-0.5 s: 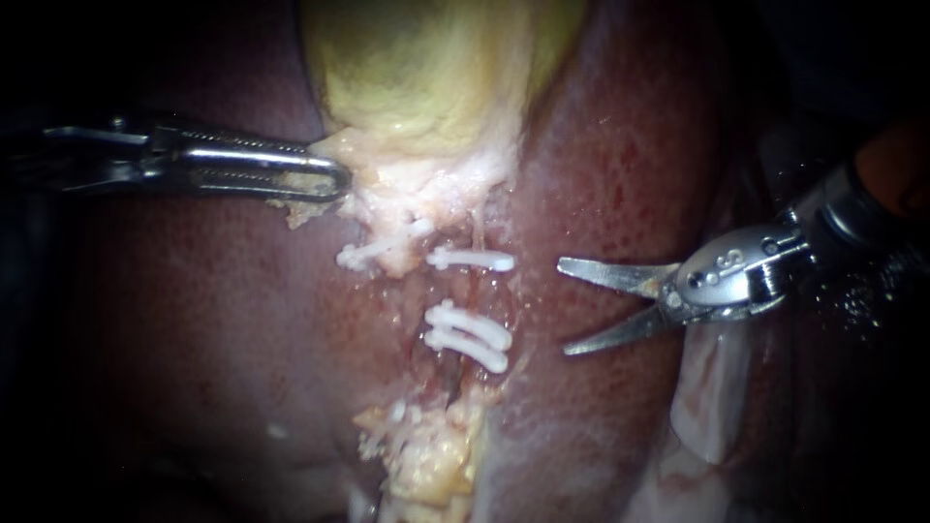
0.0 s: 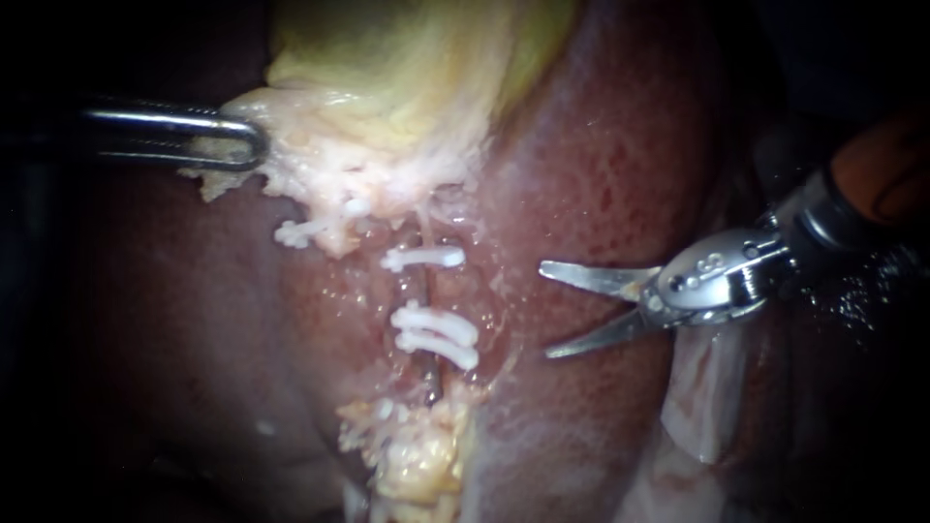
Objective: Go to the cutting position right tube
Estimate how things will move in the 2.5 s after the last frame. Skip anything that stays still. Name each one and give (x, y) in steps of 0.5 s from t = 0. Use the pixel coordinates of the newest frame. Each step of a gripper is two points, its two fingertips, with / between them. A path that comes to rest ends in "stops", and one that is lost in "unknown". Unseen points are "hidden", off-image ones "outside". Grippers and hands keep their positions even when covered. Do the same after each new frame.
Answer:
right gripper: (541, 269)/(546, 354) (446, 273)/(437, 350) (404, 270)/(394, 340) (380, 282)/(376, 353) (356, 293)/(359, 366) (333, 305)/(341, 379)

